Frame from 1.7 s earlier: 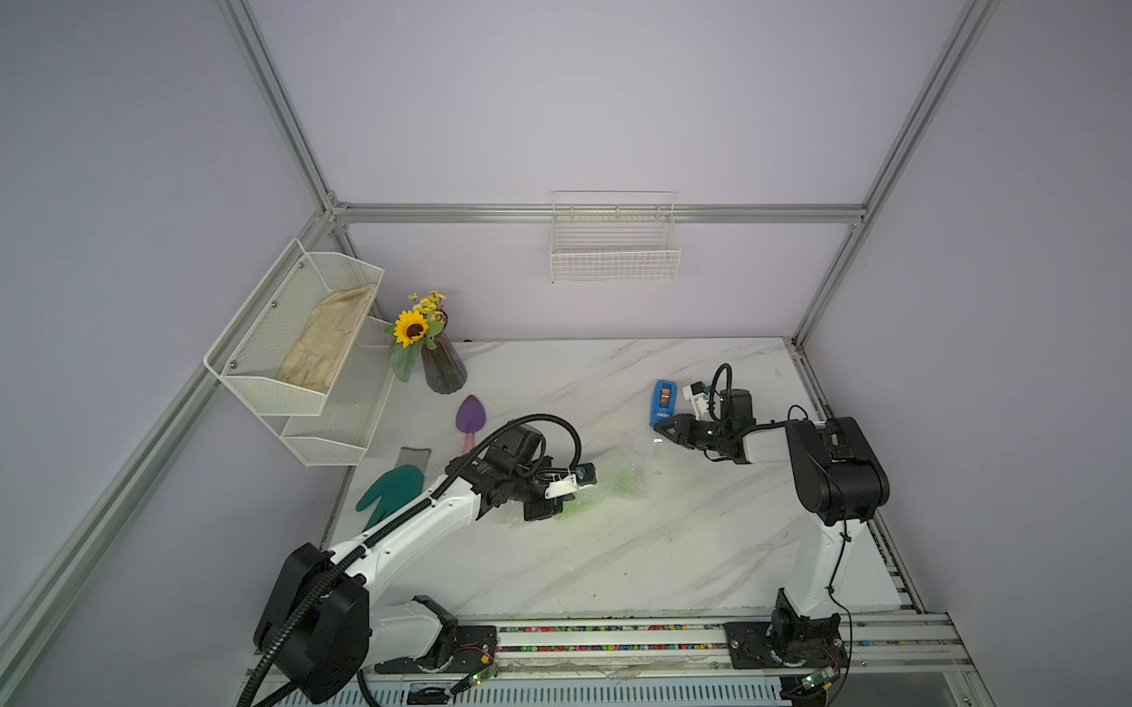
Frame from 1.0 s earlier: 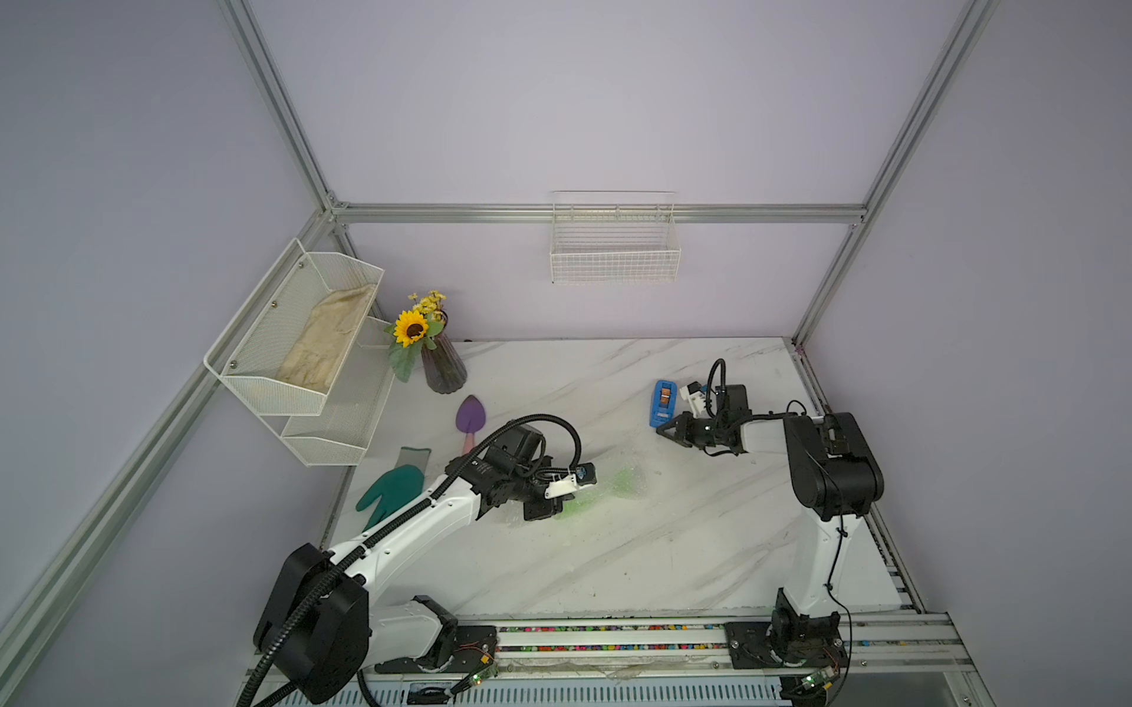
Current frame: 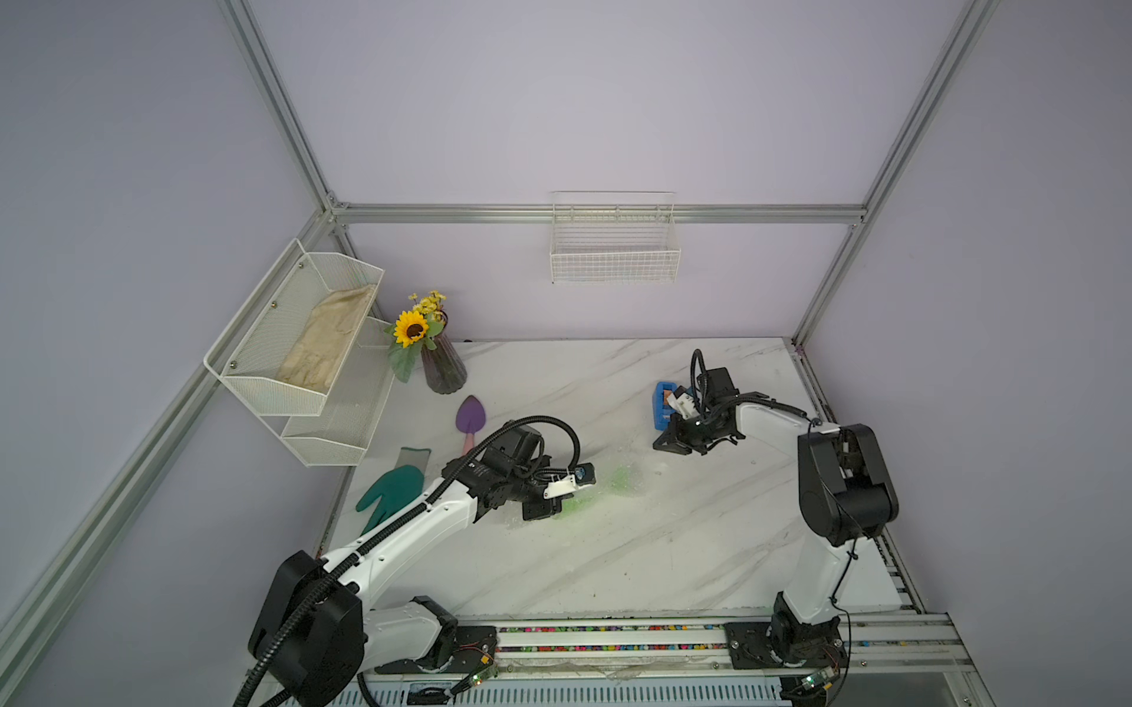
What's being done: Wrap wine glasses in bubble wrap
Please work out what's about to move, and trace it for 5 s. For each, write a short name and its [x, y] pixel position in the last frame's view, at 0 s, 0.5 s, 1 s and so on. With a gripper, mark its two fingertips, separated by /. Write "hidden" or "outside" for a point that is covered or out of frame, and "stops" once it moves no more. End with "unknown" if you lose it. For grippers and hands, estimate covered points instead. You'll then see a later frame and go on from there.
robot's right gripper: [654, 445]/[655, 446] [627, 438]/[628, 438] [619, 482]/[619, 482] [599, 492]/[599, 492] [591, 483]/[594, 482] [589, 448]/[605, 441] [608, 437]/[609, 437] [617, 505]/[617, 505] [598, 511]/[598, 510] [591, 499]/[592, 498] [589, 493]/[594, 478]

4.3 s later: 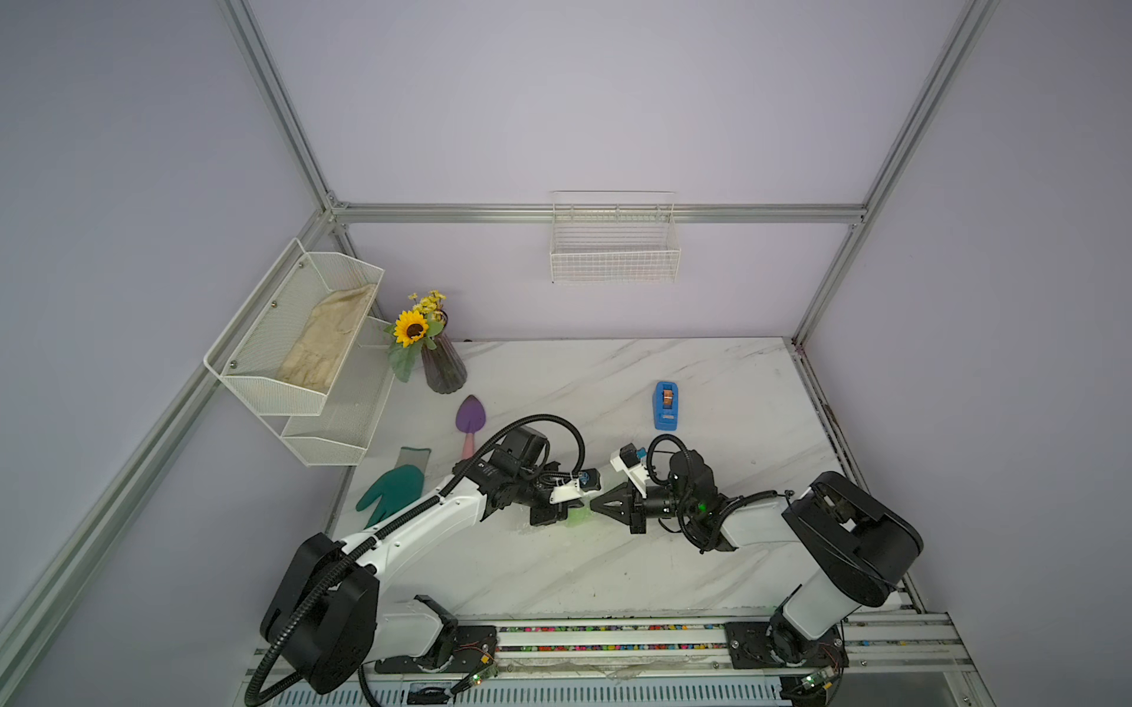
robot's left gripper: [582, 504]/[582, 504] [582, 504]/[582, 504] [581, 504]/[581, 505] [581, 504]/[581, 505] [581, 504]/[581, 505] [580, 506]/[580, 507] [579, 503]/[579, 504] [577, 500]/[577, 501] [569, 502]/[569, 503] [574, 501]/[574, 502] [568, 470]/[572, 506]
robot's right gripper: [592, 506]/[592, 505] [589, 491]/[591, 485] [592, 493]/[611, 458] [589, 454]/[615, 422] [592, 473]/[617, 444] [594, 499]/[620, 466] [593, 500]/[624, 471] [604, 497]/[625, 453] [613, 517]/[612, 470] [602, 505]/[597, 474] [595, 492]/[595, 491]

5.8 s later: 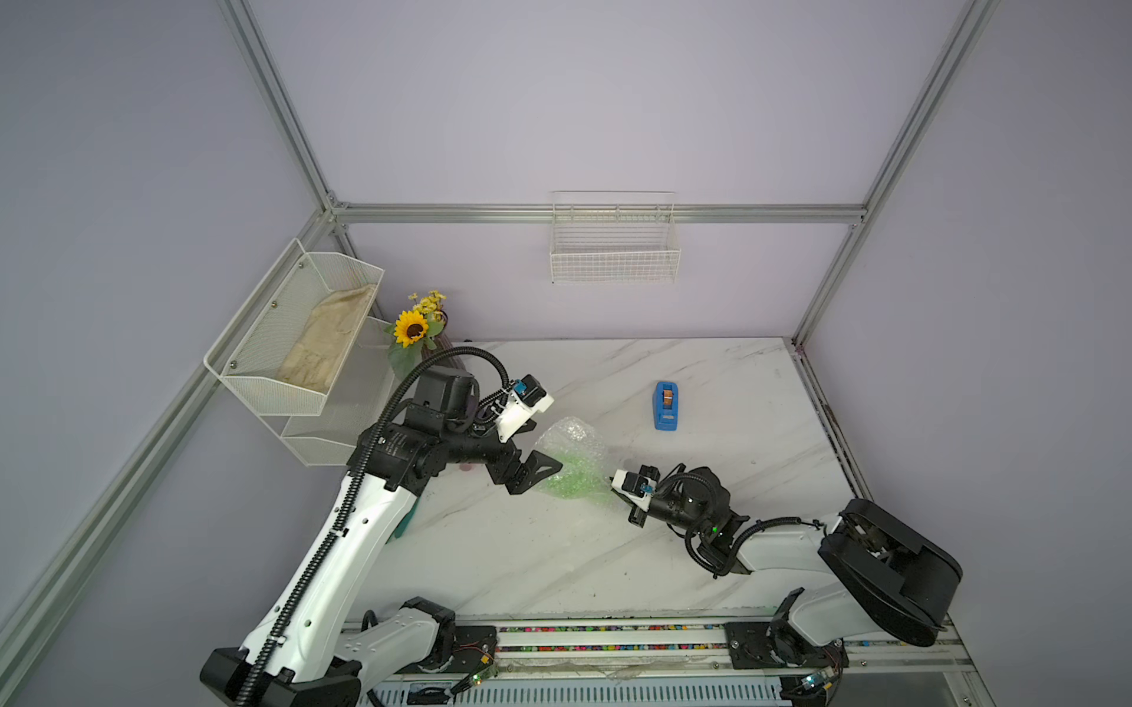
green wine glass in bubble wrap: [573, 465] [575, 468] [573, 483] [577, 490] stops
robot's left gripper: [536, 426]/[560, 465] [548, 457]/[552, 463] [574, 477]/[574, 478] [574, 483]/[574, 483] [567, 466]/[577, 487] [563, 441]/[578, 468] [587, 453]/[595, 464] [568, 460]/[575, 470] [574, 462]/[574, 462] [588, 476]/[588, 476] [578, 460]/[591, 480]

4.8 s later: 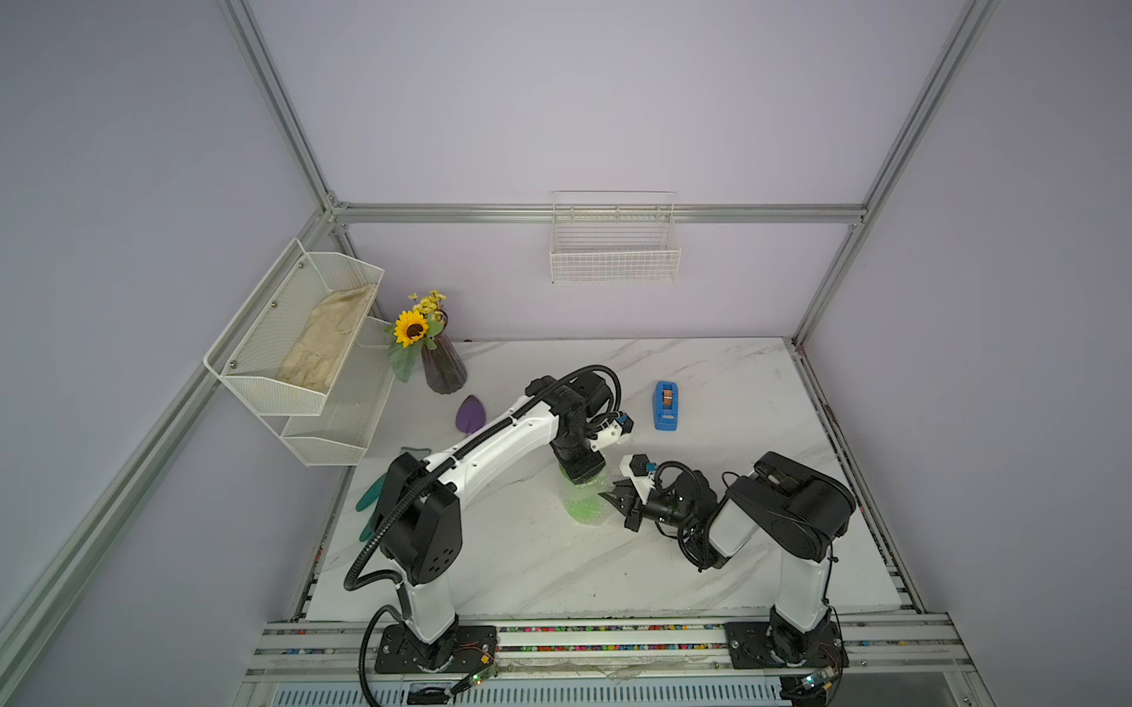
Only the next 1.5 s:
robot's left gripper: [584, 470]/[593, 483] [559, 417]/[583, 448] [500, 395]/[543, 420] [425, 439]/[471, 441]
robot's right gripper: [597, 490]/[598, 488] [595, 493]/[602, 481] [610, 471]/[635, 440] [700, 399]/[745, 399]

